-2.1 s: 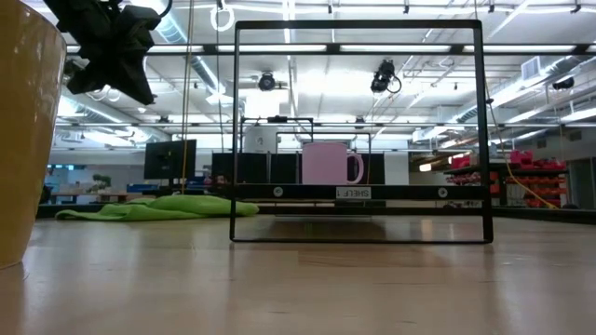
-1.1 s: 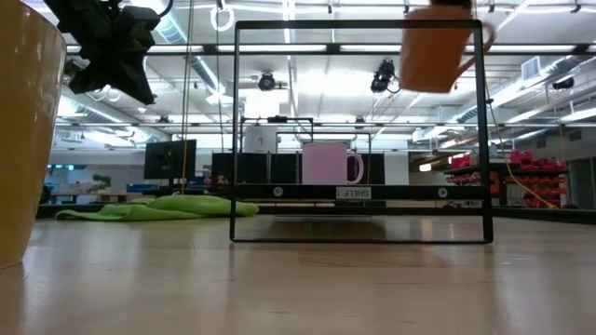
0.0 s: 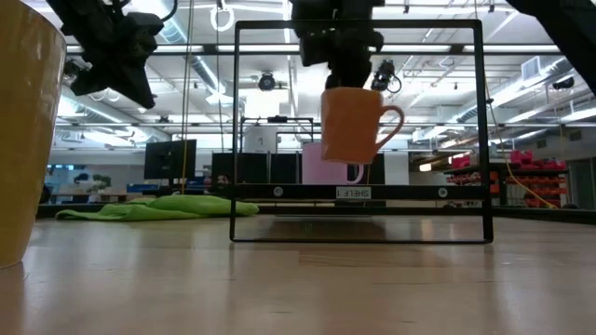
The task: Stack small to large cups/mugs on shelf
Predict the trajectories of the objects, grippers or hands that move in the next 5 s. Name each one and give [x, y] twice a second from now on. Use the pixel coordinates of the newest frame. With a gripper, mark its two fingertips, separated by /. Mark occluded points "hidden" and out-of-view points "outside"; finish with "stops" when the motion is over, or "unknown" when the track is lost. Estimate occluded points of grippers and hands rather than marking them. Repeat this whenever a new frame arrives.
orange mug: [356, 126] [342, 133] [342, 145] [344, 152] [343, 151] [338, 150] stops
robot's left gripper: [151, 108]/[152, 107] [154, 124]/[155, 123] [159, 122]/[160, 121] stops
robot's right gripper: [345, 116]/[345, 117] [331, 122]/[330, 123] [332, 139]/[332, 139] [333, 140]/[332, 140] [331, 139]/[330, 140] [328, 138]/[326, 139] [327, 138]/[325, 139] [325, 138]/[323, 139] [323, 131]/[321, 133] [333, 84]/[333, 87] [392, 1]/[392, 2]

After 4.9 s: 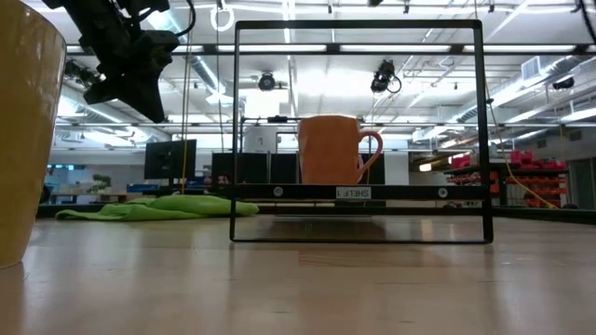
robot's left gripper: [160, 121]/[162, 120] [161, 121]/[163, 120] [167, 118]/[169, 116] [166, 118]/[168, 116] [166, 118]/[168, 116] [171, 115]/[173, 114] [176, 113]/[177, 112] stops
robot's right gripper: [374, 8]/[374, 9] [384, 63]/[384, 63] [381, 132]/[381, 132] [380, 134]/[380, 134] [371, 97]/[371, 97] [372, 141]/[372, 141] [361, 153]/[361, 153] [355, 156]/[355, 156] [354, 158]/[354, 158] [356, 132]/[356, 132] [395, 53]/[396, 55]

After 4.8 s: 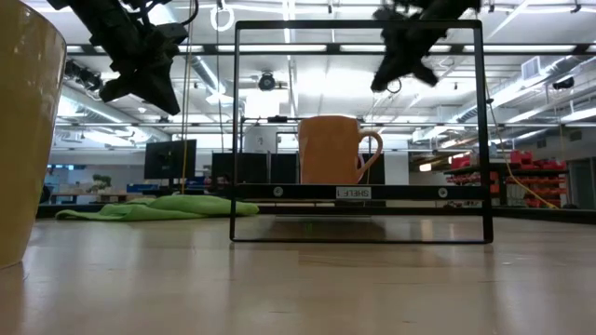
large yellow mug: [0, 128] [0, 128] [0, 128] [0, 128] [0, 128] [0, 128] [0, 128] [0, 128] [12, 114] [33, 90] [99, 62]
robot's left gripper: [176, 113]/[178, 112] [176, 113]/[177, 112] [115, 86]/[116, 84] outside [40, 15]/[30, 6] [46, 47]/[15, 23] [38, 65]/outside [46, 106]/[6, 86] [42, 100]/[37, 97] [65, 83]/[63, 81] [120, 4]/[119, 1]
robot's right gripper: [374, 85]/[375, 86] [424, 32]/[425, 34] [459, 17]/[459, 19] [481, 3]/[481, 6] [470, 18]/[471, 20] [473, 23]/[473, 25] stops

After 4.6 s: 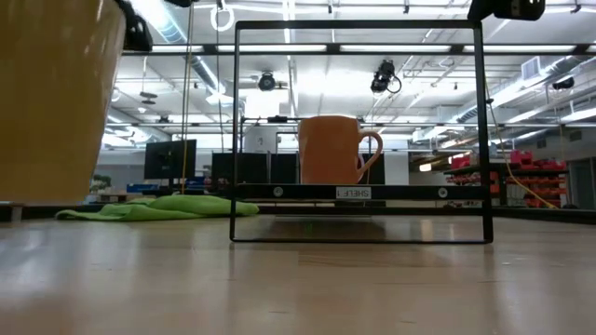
orange mug: [334, 152] [334, 152] [334, 152] [338, 152] [345, 153] [352, 154] [353, 154] [353, 154] [353, 154] [353, 154] hidden
large yellow mug: [37, 86] [114, 56] [192, 27] [244, 21] [280, 32] [316, 43] [326, 49] [339, 67] [351, 92] [354, 110] [354, 115]
robot's left gripper: [71, 69]/[69, 67] outside outside [222, 13]/[223, 12] [269, 53]/[270, 53] [280, 39]/[282, 38] [278, 37]/[280, 36] [285, 52]/[287, 51] [297, 76]/[299, 76] [296, 90]/[298, 89] [295, 96]/[297, 96]
robot's right gripper: [473, 23]/[474, 25] [475, 25]/[475, 27] [498, 46]/[498, 46] [518, 48]/[518, 48] [535, 43]/[535, 43] [547, 38]/[547, 38] [521, 47]/[521, 47] stops

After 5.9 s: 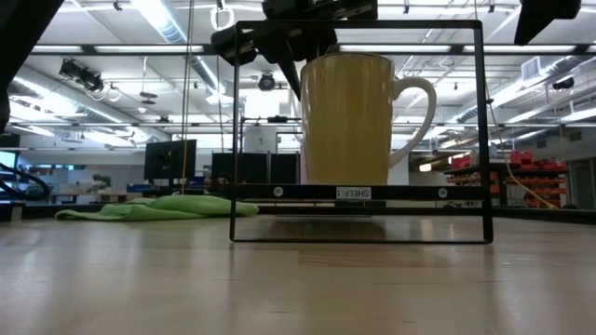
robot's left gripper: [298, 98]/[309, 95] [295, 68]/[306, 63] [249, 43]/[256, 39] [234, 58]/[236, 58] [249, 77]/[250, 77] [268, 103]/[269, 102] [267, 110]/[268, 109] [290, 116]/[290, 116] [288, 122]/[288, 122] stops
robot's right gripper: [521, 46]/[521, 47] [532, 40]/[532, 41] [531, 39]/[531, 40] [477, 61]/[478, 62] [440, 79]/[440, 79] [429, 112]/[430, 112] [415, 135]/[415, 135] [401, 149]/[401, 149] [392, 158]/[392, 158] [390, 156]/[390, 156] [384, 150]/[384, 150]

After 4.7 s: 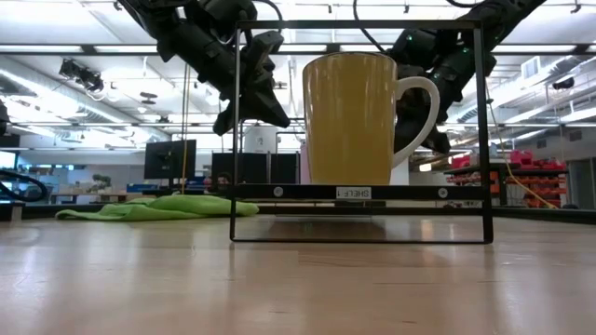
robot's left gripper: [288, 124]/[288, 124] [288, 124]/[288, 124] [287, 125]/[288, 124] [287, 124]/[288, 124] [287, 122]/[288, 122] [286, 124]/[286, 123] [283, 127]/[283, 126] [283, 127]/[284, 126] [283, 126]/[284, 125] [276, 74]/[277, 73] [251, 13]/[251, 11]
robot's right gripper: [389, 154]/[389, 154] [384, 149]/[384, 149] [384, 149]/[384, 149] [399, 134]/[399, 134] [460, 104]/[460, 104] [454, 116]/[454, 116] [448, 109]/[448, 109] [436, 114]/[436, 114] [439, 117]/[439, 117] [443, 70]/[443, 71] [453, 15]/[453, 17]

